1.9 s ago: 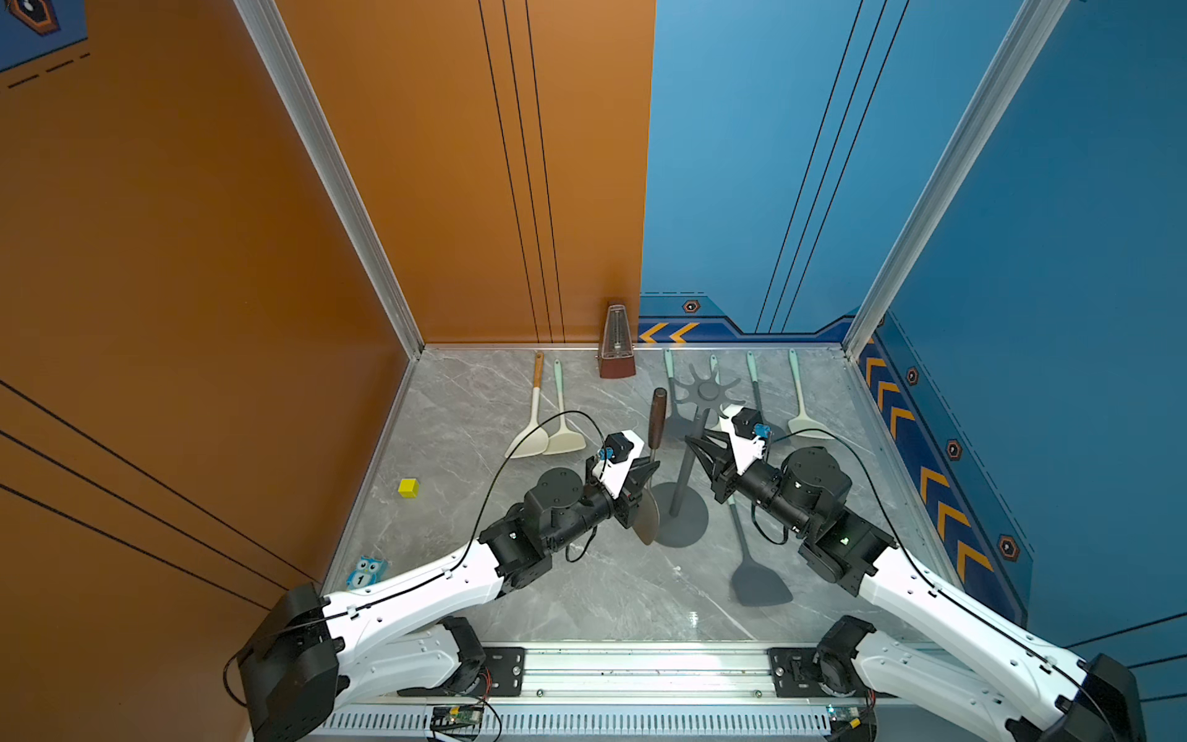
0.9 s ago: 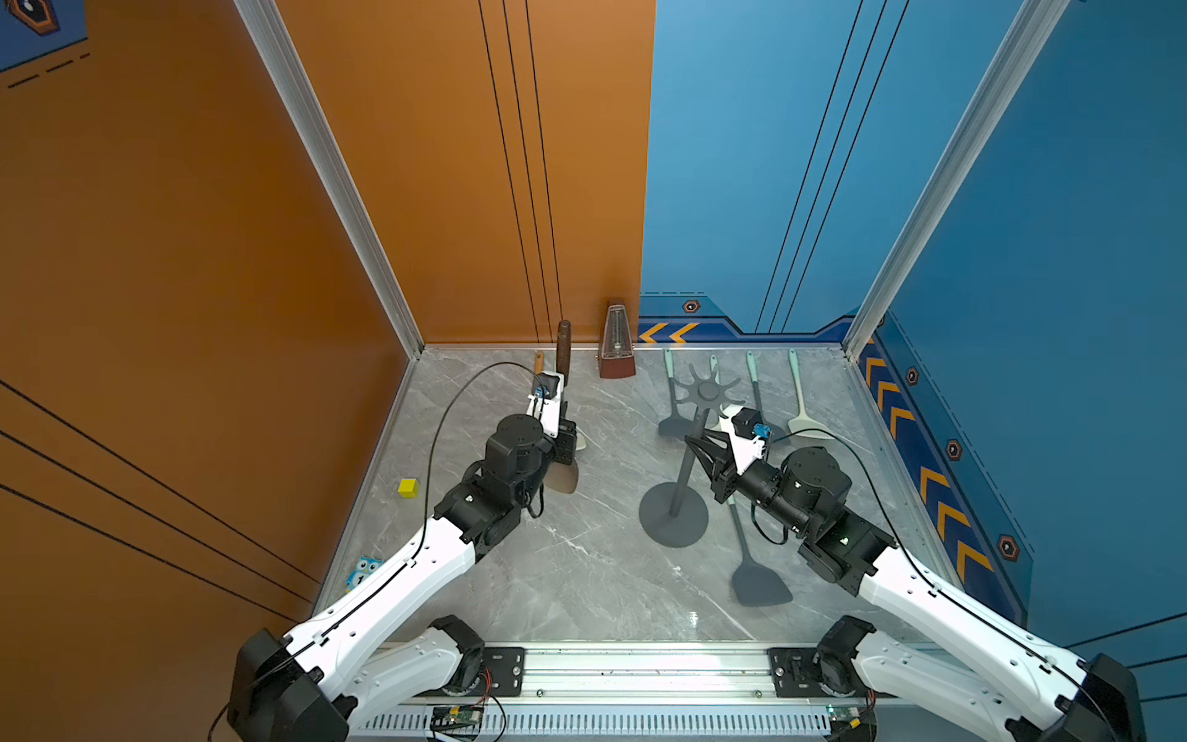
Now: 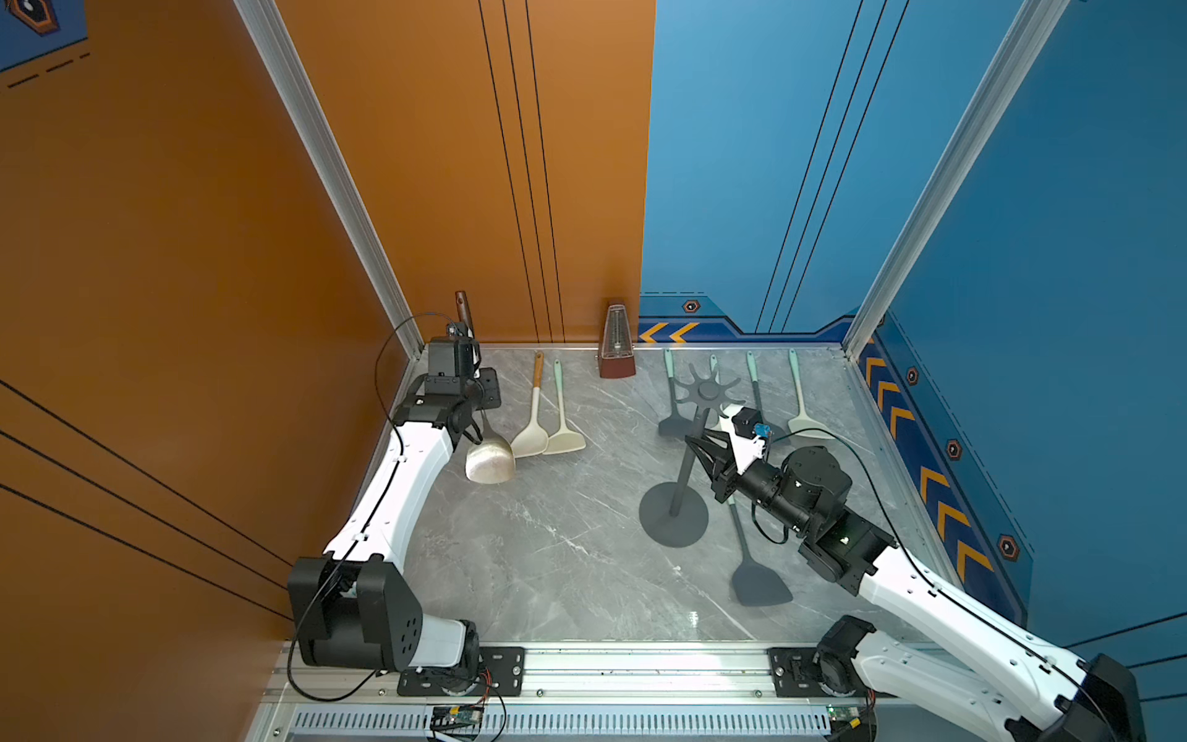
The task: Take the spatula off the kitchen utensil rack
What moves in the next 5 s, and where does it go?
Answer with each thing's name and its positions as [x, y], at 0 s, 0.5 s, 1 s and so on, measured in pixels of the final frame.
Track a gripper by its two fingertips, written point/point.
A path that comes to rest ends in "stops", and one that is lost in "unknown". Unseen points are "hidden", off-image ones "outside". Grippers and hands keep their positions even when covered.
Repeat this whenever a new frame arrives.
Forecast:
steel spatula with dark wooden handle: [478, 397] [473, 401] [478, 412] [478, 413] [486, 410] [485, 407] [486, 413] [491, 421] [497, 428] [503, 434] [537, 484]
robot's left gripper: [477, 382]/[480, 382] [472, 385]/[475, 384] [477, 396]/[480, 395] [479, 398]/[482, 398] [485, 393]/[488, 393] [485, 387]/[487, 388] [486, 393]/[489, 393] [491, 401]/[494, 401] [493, 405]/[496, 405] [503, 416]/[506, 416] [557, 460]/[560, 460]

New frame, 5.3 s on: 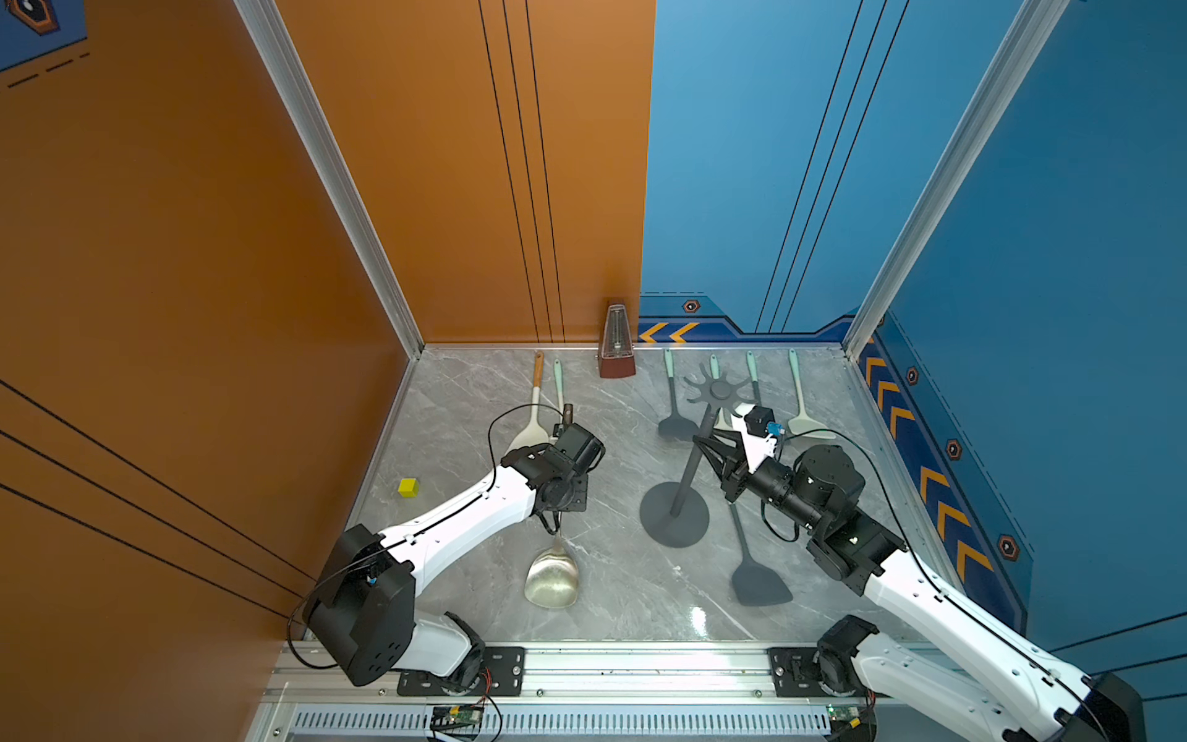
steel spatula with dark wooden handle: [558, 514] [551, 538] stops
robot's left gripper: [561, 494]/[564, 494] [555, 522]/[558, 522] [550, 524]/[554, 524] [541, 507]/[569, 507] [540, 466]/[587, 468] [522, 451]/[572, 454] [435, 488]/[486, 476] [441, 477]/[488, 467] [471, 458]/[515, 459] stops
robot's right gripper: [696, 437]/[702, 431] [697, 439]/[703, 434] [700, 441]/[706, 435] [700, 441]/[706, 435] [698, 459]/[714, 444] [717, 477]/[759, 448] [813, 445]/[862, 468] [790, 442]/[836, 456] [772, 444]/[818, 449] [765, 452]/[811, 454] [770, 441]/[816, 445]

